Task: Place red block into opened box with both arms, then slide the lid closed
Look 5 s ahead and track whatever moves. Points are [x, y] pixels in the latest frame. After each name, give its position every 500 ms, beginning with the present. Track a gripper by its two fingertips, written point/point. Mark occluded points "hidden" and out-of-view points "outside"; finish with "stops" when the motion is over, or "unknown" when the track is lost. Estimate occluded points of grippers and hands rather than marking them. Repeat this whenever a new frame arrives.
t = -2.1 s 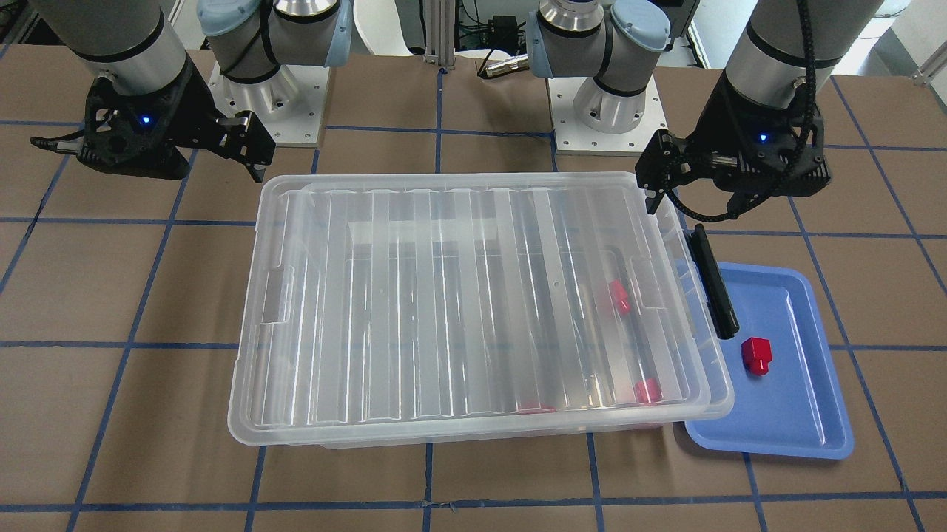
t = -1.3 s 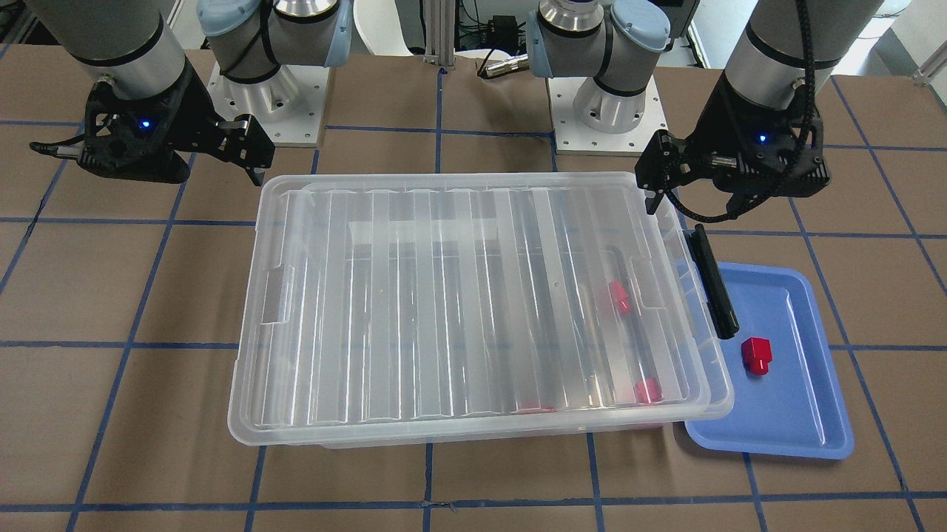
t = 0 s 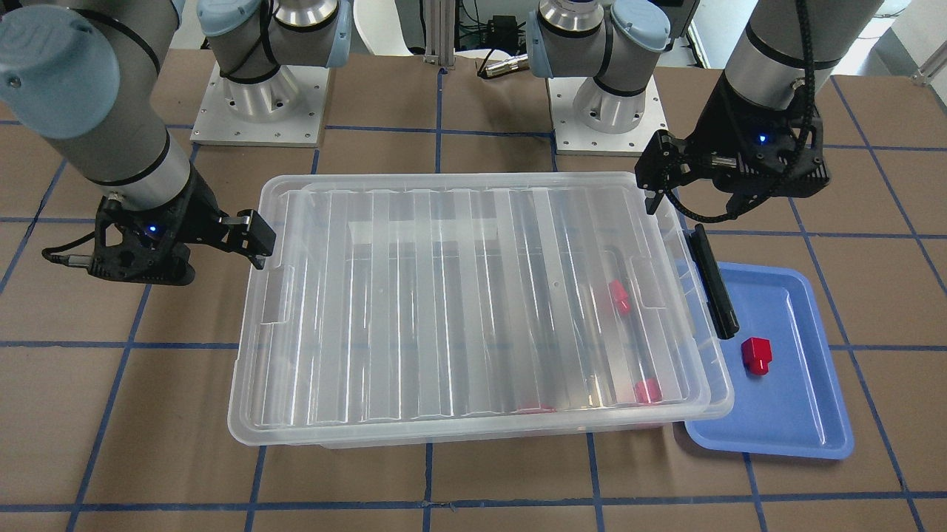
clear plastic lid: [463, 297] [463, 297] [463, 297] [460, 297] [443, 297] [427, 297] [403, 297] [378, 297] [356, 297] [343, 297] [334, 297]
robot's right gripper: [259, 261]/[189, 256] [266, 286]/[200, 282] [270, 295]/[206, 291] [271, 304]/[206, 300] [248, 310]/[184, 305] [227, 312]/[162, 308] [194, 312]/[127, 308] [171, 310]/[102, 307] [147, 307]/[76, 305] [134, 306]/[62, 305] [122, 303]/[49, 303]

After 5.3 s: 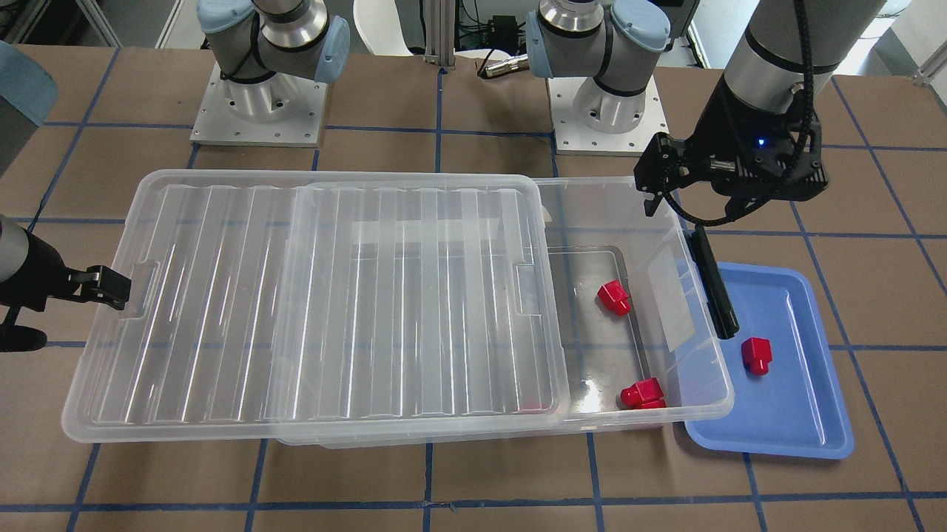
red block: [756, 355] [756, 355] [756, 355] [756, 355] [756, 355] [756, 355] [760, 356] [763, 358] [780, 355] [792, 333] [758, 298]
robot's left gripper: [725, 217]/[652, 212] [725, 217]/[652, 212] [744, 219]/[669, 211] [825, 240]/[756, 229] [847, 300]/[791, 289] [814, 332]/[764, 320] [792, 355]/[745, 344] [772, 361]/[746, 355] [786, 363]/[767, 359] [804, 333]/[783, 327] [753, 288]/[730, 283]
robot's right gripper: [118, 302]/[45, 303] [117, 295]/[41, 296] [114, 237]/[35, 235] [142, 184]/[64, 177] [180, 181]/[103, 175] [223, 187]/[149, 182] stops

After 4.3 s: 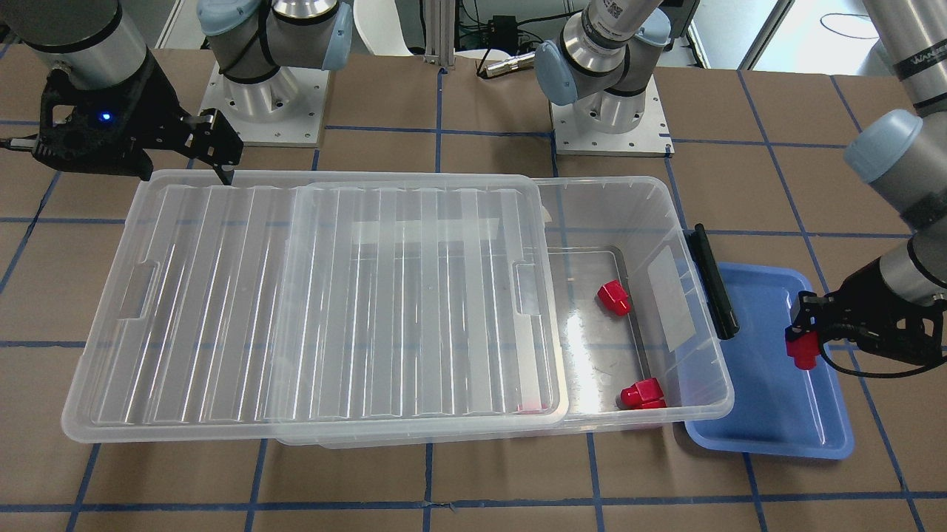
red block: [802, 349] [773, 302] [723, 302] [671, 308] [618, 314] [603, 319] [597, 323] [591, 328] stops
robot's left gripper: [806, 348]/[786, 342] [787, 297]/[764, 291] [679, 282]/[656, 279] [631, 295]/[611, 293] [617, 309]/[597, 307] [607, 321]/[588, 320] [601, 326]/[583, 325] [620, 327]/[577, 324] [655, 309]/[599, 305] [681, 259]/[614, 253] [668, 233]/[597, 228]
robot's right gripper: [227, 180]/[153, 175] [226, 184]/[152, 179] [226, 185]/[151, 180] [225, 185]/[150, 179] [224, 184]/[149, 178] [224, 184]/[149, 178] [224, 184]/[149, 178] [224, 184]/[150, 178] [223, 185]/[149, 179] [190, 216]/[117, 209] [83, 250]/[5, 250]

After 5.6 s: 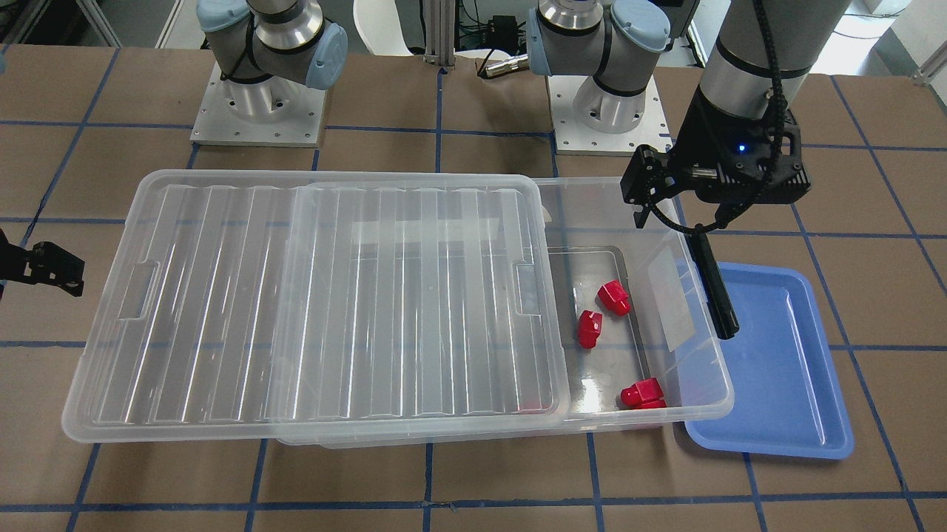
clear plastic lid: [329, 297] [329, 297] [329, 297] [329, 297] [331, 297] [352, 297] [377, 297] [400, 298] [423, 298] [445, 299] [464, 299]
robot's right gripper: [76, 289]/[1, 292] [86, 296]/[14, 299] [93, 296]/[22, 300] [98, 298]/[28, 302] [102, 298]/[33, 302] [127, 298]/[59, 299] [154, 302]/[87, 300] [187, 305]/[121, 300] [211, 307]/[145, 300] [225, 308]/[160, 300] [244, 308]/[179, 299]

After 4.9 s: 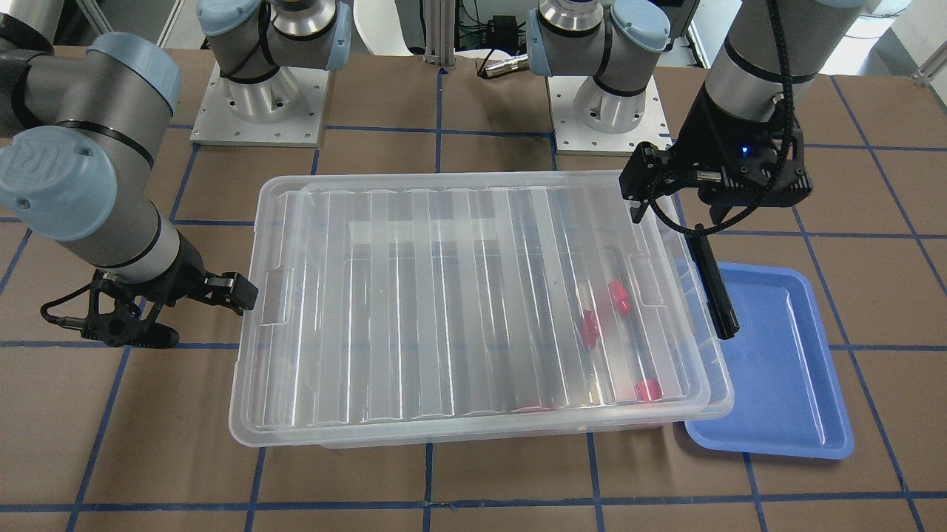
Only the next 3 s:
robot's right gripper: [241, 308]/[176, 299] [246, 309]/[182, 299] [230, 304]/[161, 295] [228, 233]/[153, 224] [256, 186]/[182, 180] [249, 183]/[175, 175] [248, 183]/[174, 175]

